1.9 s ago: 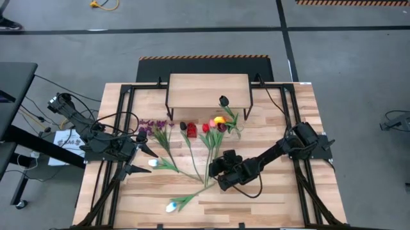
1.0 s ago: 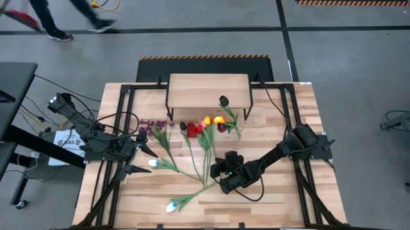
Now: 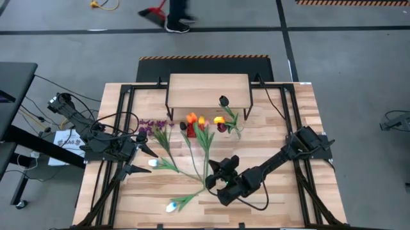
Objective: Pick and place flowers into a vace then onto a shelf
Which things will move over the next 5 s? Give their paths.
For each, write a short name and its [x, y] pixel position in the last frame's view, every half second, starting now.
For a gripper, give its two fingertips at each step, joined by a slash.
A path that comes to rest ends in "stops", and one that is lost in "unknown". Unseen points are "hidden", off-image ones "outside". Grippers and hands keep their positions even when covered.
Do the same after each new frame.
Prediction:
orange tulip: [203, 144] [188, 142] [175, 142] [171, 145] [172, 146] [168, 150] [169, 152] [175, 154] stops
robot's left gripper: [158, 158]/[152, 171] [160, 150]/[155, 164] [161, 141]/[160, 155] [167, 137]/[166, 152] [168, 138]/[167, 153] [167, 148]/[167, 149] [169, 151]/[169, 151] [175, 154]/[175, 154] [179, 154]/[179, 154] [179, 153]/[179, 154] [178, 148]/[177, 156]
robot's right gripper: [209, 160]/[209, 160] [199, 161]/[199, 161] [186, 154]/[186, 154] [180, 155]/[180, 155] [181, 155]/[181, 155] [181, 156]/[181, 156] [180, 159]/[182, 155] [175, 158]/[179, 150] [169, 153]/[172, 147] [169, 149]/[169, 149] [172, 149]/[172, 148]

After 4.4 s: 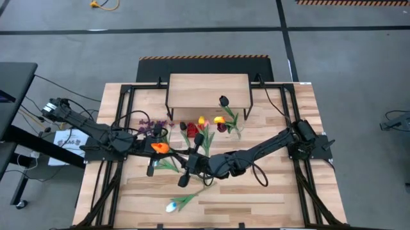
orange tulip: [176, 155] [177, 155] [180, 162] [203, 157] [233, 136] [256, 115] [255, 109] [250, 109] [248, 118] [249, 120] [250, 121]
robot's left gripper: [179, 153]/[179, 154] [178, 151]/[177, 158] [167, 138]/[165, 150] [161, 134]/[159, 146] stops
robot's right gripper: [169, 149]/[169, 149] [171, 149]/[171, 149] [176, 156]/[176, 156] [203, 157]/[203, 157] [239, 127]/[239, 127] [261, 109]/[261, 109] [256, 105]/[256, 105] [247, 105]/[248, 104] [246, 111]/[250, 105] [245, 119]/[249, 112] [251, 123]/[255, 116]

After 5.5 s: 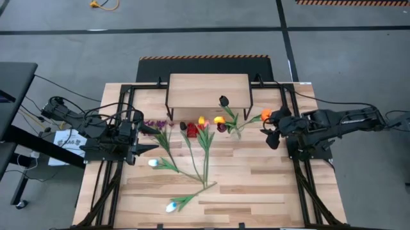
robot's right gripper: [261, 130]/[264, 123] [261, 131]/[264, 123] [263, 155]/[262, 147] [260, 170]/[260, 163] [243, 181]/[245, 174] [221, 175]/[224, 170] [206, 173]/[210, 168] [200, 175]/[203, 169] [194, 171]/[197, 165] [189, 171]/[192, 165] [191, 166]/[194, 161]

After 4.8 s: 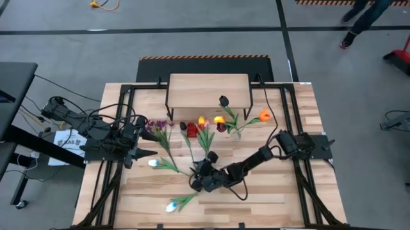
black tulip with long stem: [191, 151] [191, 151] [185, 151] [177, 152] [174, 153] [171, 153] [172, 159] [176, 174] [169, 169] [147, 142] [146, 139]
purple flower sprig: [161, 139] [161, 139] [158, 142] [154, 144] stops
robot's left gripper: [161, 141]/[158, 153] [161, 141]/[158, 153] [161, 141]/[158, 153] [161, 141]/[158, 153] [160, 143]/[157, 155] [160, 144]/[157, 155] [160, 141]/[156, 153] [152, 126]/[151, 138] [154, 125]/[153, 137] [157, 137]/[152, 152] [155, 134]/[151, 149]
robot's right gripper: [190, 167]/[193, 162] [192, 165]/[196, 160] [194, 164]/[195, 163] [194, 163]/[194, 163] [191, 163]/[191, 163] [189, 164]/[189, 164] [191, 166]/[191, 166] [201, 182]/[201, 182] [205, 175]/[205, 175] [184, 150]/[184, 150] [179, 145]/[179, 145]

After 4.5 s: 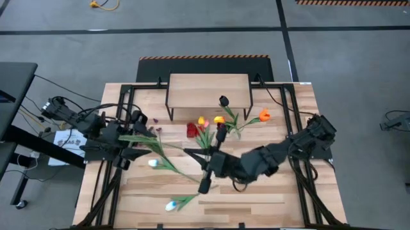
black tulip with long stem: [147, 142] [146, 139] [144, 136] [142, 136] [150, 144] [164, 154] [177, 165] [185, 166] [190, 162] [193, 157] [214, 149]
robot's left gripper: [157, 137]/[152, 152] [155, 134]/[151, 149] [148, 130]/[144, 146] [147, 137]/[147, 140] [158, 144]/[158, 144] [172, 156]/[172, 156] [181, 166]/[181, 166] [190, 167]/[190, 167] [192, 164]/[192, 164] [194, 159]/[192, 164] [182, 147]/[179, 160]
robot's right gripper: [184, 150]/[184, 150] [179, 145]/[179, 145] [178, 143]/[178, 143] [178, 145]/[178, 145] [178, 149]/[180, 144] [177, 160]/[179, 148] [178, 168]/[178, 157] [179, 166]/[179, 156] [180, 159]/[180, 153] [182, 153]/[182, 153] [192, 148]/[192, 148]

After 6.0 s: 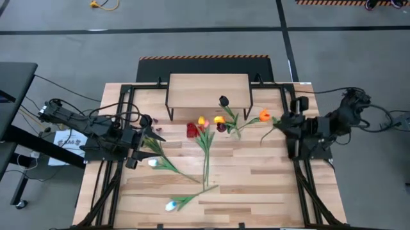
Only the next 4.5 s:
black tulip with long stem: [281, 127] [274, 132] [263, 128] [257, 119] [257, 117] [254, 116] [251, 118] [248, 123] [246, 128] [246, 129]
robot's left gripper: [166, 142]/[162, 155] [167, 131]/[166, 144] stops
robot's right gripper: [272, 125]/[272, 125] [279, 131]/[279, 131] [261, 124]/[261, 124] [258, 112]/[258, 111] [257, 109]/[257, 109] [253, 109]/[253, 109] [252, 111]/[255, 106] [244, 118]/[248, 110] [238, 120]/[244, 110] [241, 125]/[248, 111]

